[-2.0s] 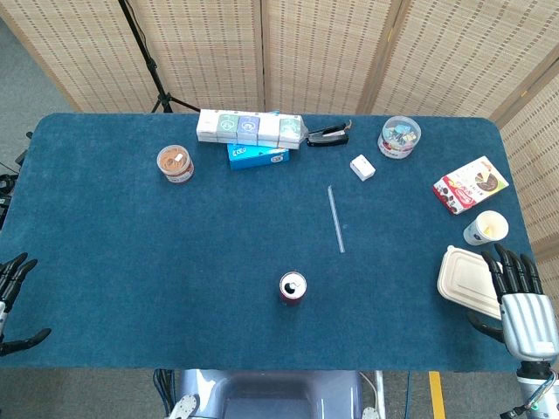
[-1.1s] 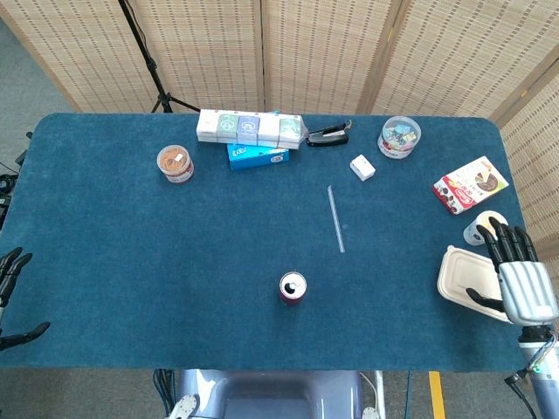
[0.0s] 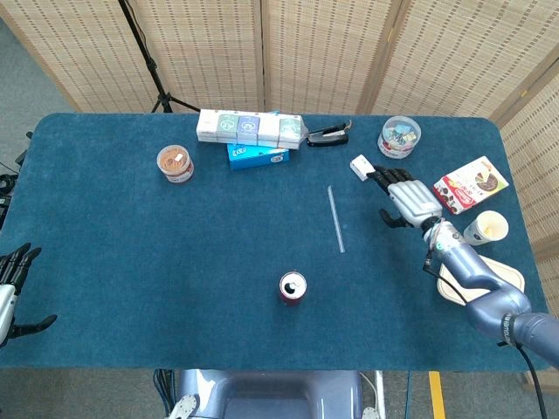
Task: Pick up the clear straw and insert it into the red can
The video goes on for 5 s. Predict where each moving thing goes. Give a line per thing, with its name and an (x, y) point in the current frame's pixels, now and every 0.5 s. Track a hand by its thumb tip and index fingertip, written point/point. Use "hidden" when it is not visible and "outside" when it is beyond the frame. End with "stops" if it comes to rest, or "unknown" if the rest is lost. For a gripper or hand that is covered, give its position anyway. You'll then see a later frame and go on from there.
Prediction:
clear straw: (336, 219) (336, 219) (336, 219) (336, 219) (336, 219) (353, 222) (364, 229) stops
left hand: (57, 316)/(40, 249) (62, 313)/(48, 246) (64, 313)/(50, 246) (65, 313)/(51, 246) (64, 313)/(51, 246) (67, 315)/(55, 249) (72, 319)/(62, 251) stops
right hand: (381, 210)/(368, 174) (351, 205)/(335, 182) (342, 215)/(324, 194) (334, 226)/(314, 205) (335, 218)/(322, 201) (358, 215)/(349, 196) (384, 220)/(375, 197) (391, 236)/(369, 198) (364, 244)/(343, 214) (359, 249)/(340, 225) (361, 250)/(345, 230)

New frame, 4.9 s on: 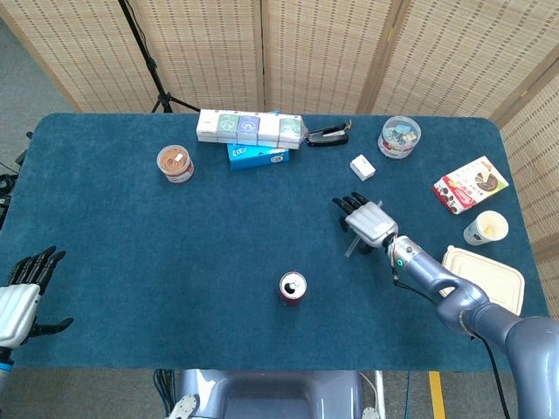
clear straw: (363, 229) (363, 229) (363, 229) (363, 229) (363, 229) (367, 230) (368, 223) (382, 216) (398, 216) (387, 230) (378, 235)
left hand: (73, 319)/(66, 252) (73, 319)/(66, 252) (73, 319)/(66, 252) (74, 319)/(66, 252) (74, 319)/(66, 252) (74, 319)/(67, 252) (76, 321)/(69, 254) (67, 321)/(58, 253) (57, 319)/(42, 250) (50, 316)/(31, 246) (51, 314)/(31, 244)
right hand: (361, 251)/(345, 230) (362, 250)/(347, 231) (361, 251)/(348, 234) (360, 250)/(349, 236) (358, 249)/(349, 238) (357, 247)/(350, 238) (356, 239)/(350, 230) (369, 229)/(366, 219) (386, 223)/(387, 214) (383, 231)/(385, 220) (378, 232)/(382, 222)

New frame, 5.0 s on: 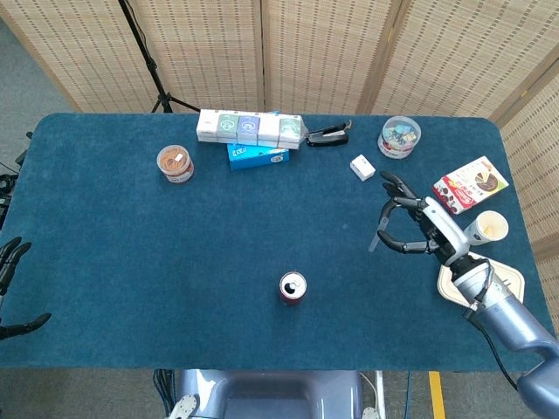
clear straw: (378, 235) (343, 262) (313, 273) (308, 273) (300, 277) (286, 279) (280, 278) (285, 275) stops
right hand: (378, 232)/(382, 222) (344, 261)/(344, 250) (313, 272)/(313, 261) (308, 273)/(308, 262) (299, 277)/(299, 266) (285, 278)/(285, 267) (277, 276)/(277, 266) (282, 274)/(282, 263) stops

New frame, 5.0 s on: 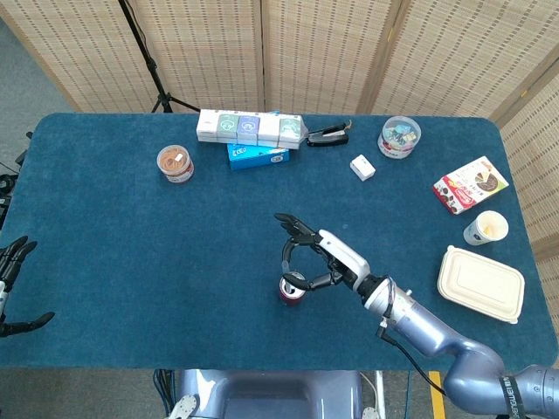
clear straw: (286, 277) (290, 276) (288, 278) (288, 278) (290, 278) (292, 281) (293, 285) stops
right hand: (284, 275)/(285, 264) (288, 274)/(289, 263) (286, 276)/(287, 265) (288, 277)/(288, 266) (289, 277)/(290, 268) (293, 283)/(292, 273) (293, 287)/(293, 278) (294, 289)/(292, 280) (300, 280)/(287, 273) (322, 271)/(307, 238) (393, 274)/(391, 216)

